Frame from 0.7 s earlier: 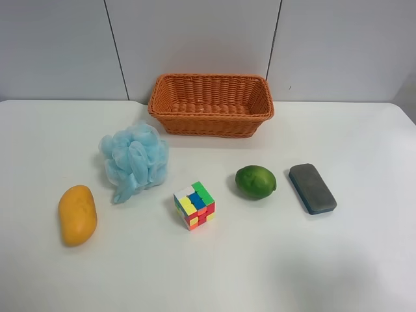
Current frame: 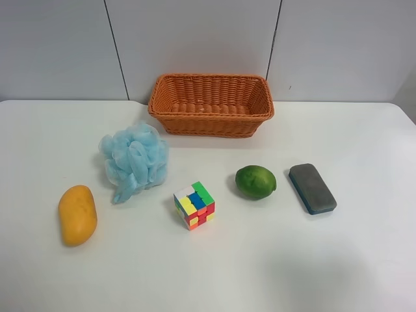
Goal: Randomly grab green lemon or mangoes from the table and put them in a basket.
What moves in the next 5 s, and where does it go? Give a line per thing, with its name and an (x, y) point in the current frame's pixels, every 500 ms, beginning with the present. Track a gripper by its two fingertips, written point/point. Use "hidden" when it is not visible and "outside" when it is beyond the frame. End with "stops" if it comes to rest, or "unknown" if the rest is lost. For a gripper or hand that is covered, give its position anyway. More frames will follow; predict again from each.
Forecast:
green lemon: (255, 181) (255, 181) (255, 181) (255, 181) (255, 181) (255, 181) (254, 173) (240, 96) (233, 77) (231, 87) (225, 95)
black robot gripper: outside (391, 132)/(385, 120) (341, 150)/(335, 142) (276, 183)/(270, 168) (256, 198)/(251, 174) (253, 198)/(250, 171) (251, 191)/(249, 164) (237, 121)/(236, 93) (223, 103)/(226, 78) (212, 110)/(220, 90) (214, 110)/(215, 91)

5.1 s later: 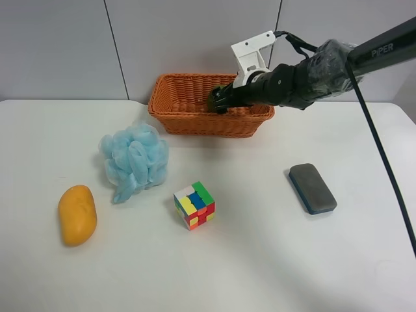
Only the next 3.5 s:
green lemon: (222, 97) (227, 102) stops

